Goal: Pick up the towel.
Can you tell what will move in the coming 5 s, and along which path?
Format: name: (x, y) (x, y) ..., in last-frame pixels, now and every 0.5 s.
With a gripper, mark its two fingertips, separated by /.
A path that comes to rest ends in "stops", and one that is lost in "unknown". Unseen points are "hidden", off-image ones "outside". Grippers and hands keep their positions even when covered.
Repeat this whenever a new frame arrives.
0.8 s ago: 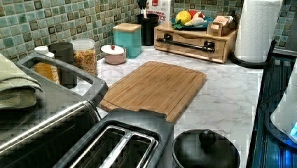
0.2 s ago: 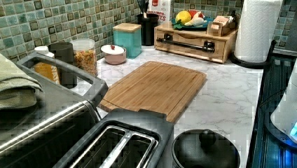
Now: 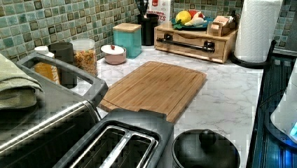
green towel: (11, 83) (11, 83) (11, 83) (11, 83) (11, 83) (11, 83) (11, 83) (10, 83) (15, 73) (22, 60) (62, 34)
black robot gripper: (141, 13)/(145, 15) (120, 14)/(123, 17) (82, 11)/(94, 15) (41, 4)/(72, 16) (15, 13)/(54, 29) (1, 22)/(38, 42) (0, 36)/(26, 56) (0, 54)/(16, 68) (4, 54)/(15, 61) (10, 48)/(17, 51) (53, 22)/(59, 23)

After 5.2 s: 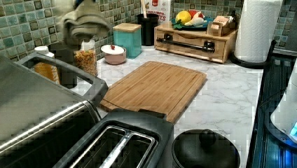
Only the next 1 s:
green towel: (81, 22) (123, 19) (135, 19)
black robot gripper: (75, 9)/(80, 11) (116, 4)/(121, 5) (128, 5)/(133, 5)

